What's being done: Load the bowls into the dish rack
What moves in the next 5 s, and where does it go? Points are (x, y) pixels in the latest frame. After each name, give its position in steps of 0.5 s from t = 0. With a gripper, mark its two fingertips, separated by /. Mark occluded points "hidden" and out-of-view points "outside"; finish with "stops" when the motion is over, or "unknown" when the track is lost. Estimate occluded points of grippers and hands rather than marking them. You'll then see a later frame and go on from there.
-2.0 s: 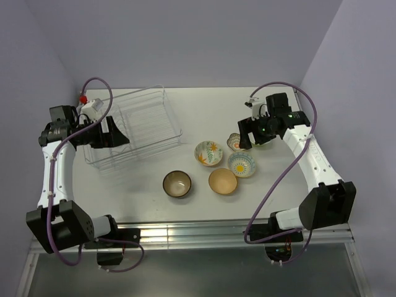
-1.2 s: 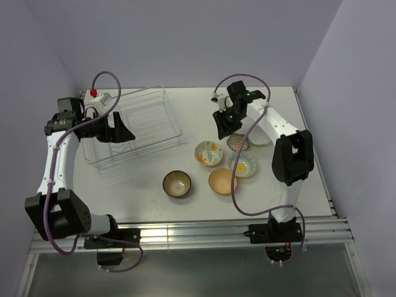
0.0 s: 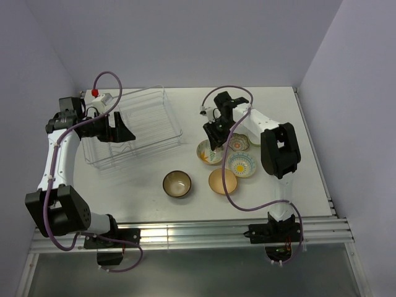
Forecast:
bowl with orange flower and green leaves: (210, 152) (210, 152) (210, 152) (209, 151) (213, 126) (209, 109) (197, 108) (187, 108) (185, 110) (185, 111) (182, 113)
robot's left gripper: (121, 136)/(135, 137) (121, 136)/(135, 137) (121, 136)/(135, 137) (122, 136)/(135, 137) (118, 108)/(134, 111) (129, 94)/(140, 91) (162, 103)/(171, 99) (176, 114)/(185, 109) (176, 115)/(184, 109) (176, 116)/(183, 111) (174, 119)/(180, 114)
robot's right gripper: (213, 150)/(218, 147) (215, 138)/(222, 134) (217, 149)/(222, 145) (217, 150)/(217, 150) (223, 128)/(223, 128) (213, 104)/(213, 104) (194, 108)/(194, 108) (190, 111)/(190, 111) (189, 111)/(189, 111) stops

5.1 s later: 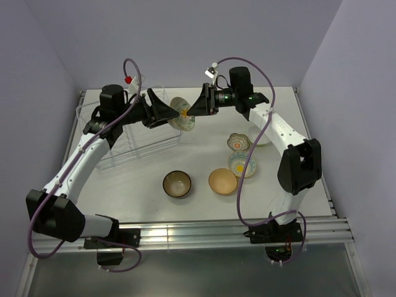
bowl with orange flower and green leaves: (181, 114) (154, 113) (126, 116) (100, 132) (92, 140) (94, 143) (96, 147) (97, 148) (97, 147) stops
robot's left gripper: (172, 119)/(178, 113) (157, 120)/(164, 112) (112, 118)/(123, 111) (84, 133)/(101, 129) (84, 146)/(101, 143) (88, 147)/(105, 144) (89, 148)/(105, 147) (89, 148)/(105, 146) (84, 149)/(106, 146) (89, 147)/(111, 144) (86, 127)/(110, 124)
robot's right gripper: (186, 113)/(190, 114) (185, 114)/(192, 115) (189, 118)/(198, 118) (192, 122)/(200, 121) (192, 124)/(200, 123) (193, 126)/(201, 125) (194, 127)/(202, 125) (194, 127)/(202, 126) (194, 127)/(203, 126) (194, 127)/(203, 126) (200, 130)/(210, 127)

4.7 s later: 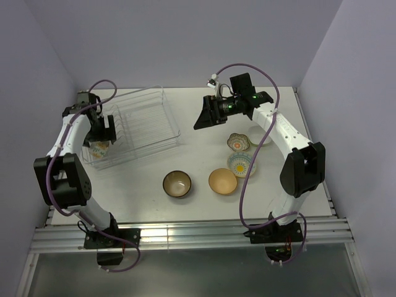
yellow bowl with blue patterned interior: (242, 164) (242, 164) (242, 164) (242, 164) (241, 163) (240, 162) (228, 149) (212, 131) (195, 116) (185, 122) (181, 124)
robot's left gripper: (90, 146)/(112, 143) (89, 113)/(112, 112) (102, 115)/(124, 115) (105, 113)/(126, 113) (107, 115)/(128, 114) (107, 115)/(128, 115) (108, 115)/(128, 115) (102, 89)/(123, 88) (141, 114)/(152, 110) (161, 124)/(168, 116) (166, 131)/(173, 123)
robot's right gripper: (194, 127)/(203, 126) (212, 131)/(223, 126) (251, 156)/(261, 155) (252, 159)/(260, 159) (251, 160)/(256, 160) (249, 165)/(250, 165) (249, 156)/(249, 156) (235, 111)/(236, 111) (201, 117)/(201, 117) (189, 124)/(189, 124) (186, 126)/(186, 126)

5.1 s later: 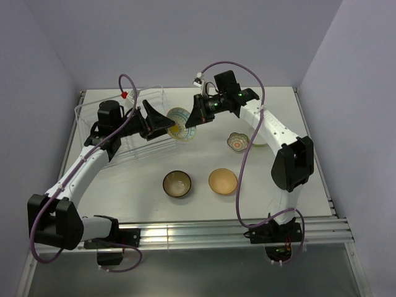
yellow bowl with blue patterned interior: (180, 124) (179, 125) (178, 126) (178, 127) (173, 128) (138, 109) (95, 104) (88, 115) (88, 119) (91, 121) (93, 122)
robot's left gripper: (168, 131)/(174, 123) (171, 130)/(175, 124) (171, 132)/(175, 124) (171, 131)/(175, 125) (167, 133)/(172, 126) (133, 115)/(141, 108) (89, 103)/(105, 99) (81, 112)/(98, 112) (80, 115)/(96, 116) (82, 118)/(98, 119) (85, 119)/(100, 121)
robot's right gripper: (186, 126)/(186, 126) (184, 127)/(184, 127) (183, 130)/(183, 130) (183, 130)/(183, 130) (179, 130)/(187, 130) (181, 130)/(191, 128) (183, 130)/(194, 128) (184, 133)/(196, 130) (185, 135)/(196, 133) stops

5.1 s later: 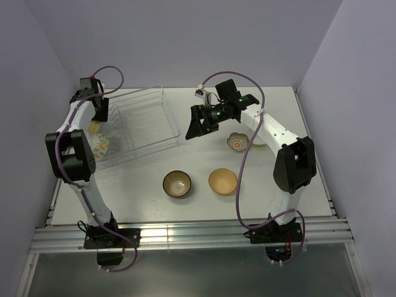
dark brown bowl: (177, 184) (177, 184) (177, 184) (177, 184) (177, 184) (177, 184) (177, 185) (178, 178) (181, 151) (186, 122) (184, 122)
robot's left gripper: (85, 119)/(100, 120) (84, 120)/(101, 121) (83, 118)/(104, 120) (87, 95)/(110, 98) (112, 110)/(130, 113) (116, 123)/(134, 128) (119, 129)/(136, 134) (120, 131)/(136, 135) (129, 112)/(144, 116) (163, 121)/(175, 120) (170, 122)/(180, 119)
robot's right gripper: (186, 138)/(197, 135) (186, 138)/(197, 135) (186, 138)/(197, 135) (191, 141)/(203, 136) (197, 160)/(208, 153) (184, 178)/(194, 169) (182, 183)/(188, 177) (185, 182)/(185, 182) (190, 137)/(191, 137) (193, 120)/(194, 119) (191, 121)/(191, 120)

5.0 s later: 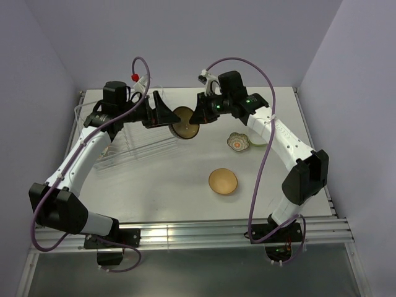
dark brown bowl: (184, 123) (184, 122) (184, 123) (181, 124) (166, 116) (145, 109) (130, 113) (131, 115) (134, 119) (138, 126) (137, 129)
robot's left gripper: (170, 123)/(180, 119) (174, 128)/(181, 123) (175, 128)/(181, 124) (174, 131)/(181, 126) (159, 127)/(167, 121) (133, 108)/(147, 107) (124, 113)/(139, 116) (126, 113)/(140, 118) (127, 112)/(140, 119) (132, 123)/(145, 130) (131, 125)/(144, 133)
robot's right gripper: (191, 121)/(191, 120) (190, 120)/(191, 120) (190, 121)/(191, 120) (185, 123)/(192, 121) (182, 124)/(195, 120) (185, 121)/(199, 117) (186, 121)/(200, 117) (188, 121)/(202, 117) (191, 121)/(205, 118) (194, 121)/(209, 117) (195, 121)/(209, 117)

